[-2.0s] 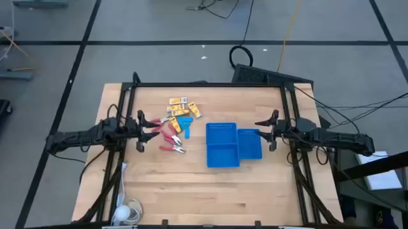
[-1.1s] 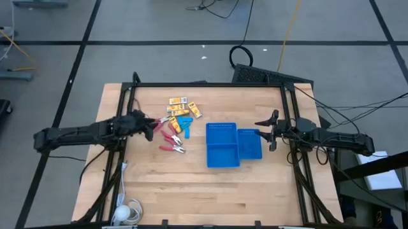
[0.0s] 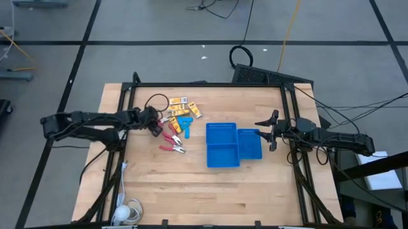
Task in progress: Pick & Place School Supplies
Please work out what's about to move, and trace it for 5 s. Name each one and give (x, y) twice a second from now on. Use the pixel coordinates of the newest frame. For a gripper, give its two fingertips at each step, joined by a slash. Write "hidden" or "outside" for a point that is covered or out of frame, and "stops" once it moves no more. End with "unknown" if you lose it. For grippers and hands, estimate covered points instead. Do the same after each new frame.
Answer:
pink-handled pliers: (159, 123) (162, 120) (164, 113) (184, 120) (196, 133) (196, 132) (196, 132) (195, 131) (194, 131) stops
robot's left gripper: (151, 123)/(155, 127) (152, 125)/(153, 126) (161, 113)/(162, 114) (183, 117)/(183, 119) (194, 129)/(194, 131) (194, 127)/(194, 129) (194, 126)/(195, 129) (194, 127)/(195, 129) (194, 127)/(195, 129) (191, 122)/(191, 124) (193, 119)/(193, 121)
robot's right gripper: (253, 134)/(253, 127) (253, 134)/(253, 127) (253, 134)/(253, 127) (253, 130)/(254, 123) (254, 128)/(255, 123) (254, 123)/(255, 118) (230, 129)/(231, 123) (205, 133)/(206, 123) (198, 136)/(199, 126) (203, 129)/(204, 123) (203, 130)/(205, 124)

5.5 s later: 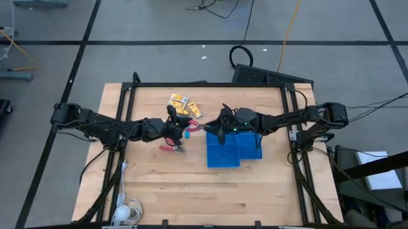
pink-handled pliers: (194, 126) (200, 124) (206, 122) (238, 131) (250, 139) (250, 140) (248, 140) (249, 140) (251, 143) stops
robot's left gripper: (192, 119)/(193, 122) (191, 118)/(192, 123) (189, 120)/(192, 128) (187, 113)/(191, 121) (187, 112)/(191, 119) (187, 112)/(191, 120) (187, 113)/(191, 120) (187, 114)/(191, 121) (187, 114)/(191, 121) (187, 114)/(191, 121) (188, 123)/(191, 130)
robot's right gripper: (203, 128)/(204, 125) (204, 129)/(204, 128) (216, 124)/(217, 123) (248, 135)/(249, 134) (258, 140)/(258, 139) (255, 141)/(255, 140) (252, 141)/(252, 140) (254, 139)/(254, 138) (253, 148)/(254, 142) (253, 156)/(254, 149) (242, 153)/(243, 146)

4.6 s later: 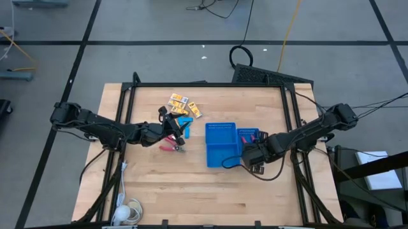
pink-handled pliers: (172, 146) (172, 146) (172, 146) (172, 146) (172, 146) (172, 147) (172, 147) (180, 145) (191, 144) (200, 142) (202, 149)
robot's left gripper: (187, 114)/(191, 121) (186, 130)/(189, 137) (171, 147)/(172, 154) (164, 145)/(165, 152) (165, 144)/(165, 151) (165, 145)/(166, 152) (164, 149)/(164, 151) (173, 149)/(173, 151) (192, 146)/(192, 148) (197, 147)/(197, 149) (198, 155)/(197, 157)
robot's right gripper: (252, 157)/(253, 149) (241, 152)/(241, 143) (247, 135)/(249, 127) (255, 131)/(257, 124) (259, 132)/(260, 124) (258, 133)/(259, 125) (258, 133)/(259, 125) (258, 133)/(259, 125) (248, 133)/(251, 127) (238, 135)/(240, 127) (216, 153)/(217, 142)

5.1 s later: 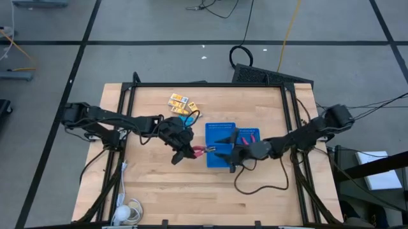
pink-handled pliers: (202, 151) (203, 153) (203, 153) (203, 153) (202, 155) (206, 154) (225, 138) (244, 132) (248, 139) (249, 143) (248, 144)
robot's left gripper: (196, 157)/(196, 158) (197, 158)/(197, 160) (197, 158)/(197, 159) (197, 158)/(197, 160) (197, 159)/(196, 161) (199, 152)/(196, 160) (196, 132)/(193, 145) (194, 124)/(194, 136) stops
robot's right gripper: (214, 154)/(214, 143) (212, 157)/(211, 148) (212, 155)/(211, 148) (211, 154)/(211, 151) (211, 157)/(211, 156) (213, 158)/(213, 156) (237, 143)/(237, 142) (252, 138)/(252, 137) (255, 143)/(255, 142) stops

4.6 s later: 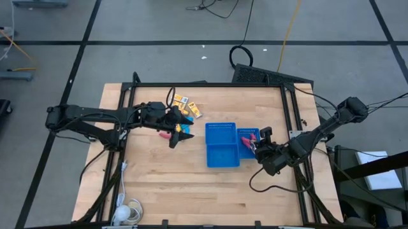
robot's left gripper: (194, 123)/(194, 136) (193, 124)/(194, 136) (193, 124)/(194, 136) (192, 125)/(193, 137) (191, 124)/(193, 136) (191, 126)/(192, 138) (173, 132)/(177, 144) (159, 133)/(164, 144) (162, 127)/(165, 135) (165, 133)/(167, 141) (165, 137)/(166, 144)
robot's right gripper: (254, 144)/(254, 143) (253, 146)/(253, 143) (250, 157)/(250, 151) (254, 164)/(253, 159) (251, 165)/(251, 164) (250, 158)/(250, 158) (250, 160)/(250, 160) (256, 134)/(256, 131) (263, 123)/(269, 110) (262, 124)/(267, 113) (257, 131)/(261, 120)

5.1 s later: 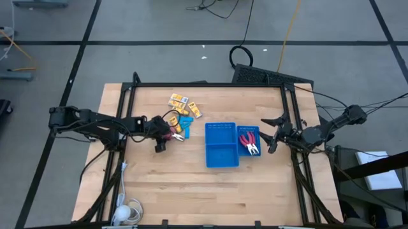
pink-handled pliers: (173, 134) (178, 128) (184, 123) (194, 122) (206, 124) (213, 125) (214, 126) (214, 126) (214, 126) (214, 128) (214, 132)
robot's left gripper: (165, 138)/(166, 144) (166, 138)/(166, 139) (179, 125)/(180, 127) (194, 123)/(194, 125) (208, 127)/(208, 129) (211, 124)/(211, 126) (213, 127)/(213, 129) (213, 128)/(213, 130) (213, 128)/(214, 130) (213, 127)/(214, 131) (215, 131)/(218, 142)
robot's right gripper: (257, 131)/(261, 120) (257, 133)/(260, 122) (255, 134)/(258, 123) (249, 132)/(251, 123) (234, 136)/(236, 126) (224, 136)/(227, 128) (224, 134)/(225, 127) (222, 132)/(223, 127) (222, 134)/(222, 130) (222, 132)/(222, 131) (222, 130)/(222, 128)

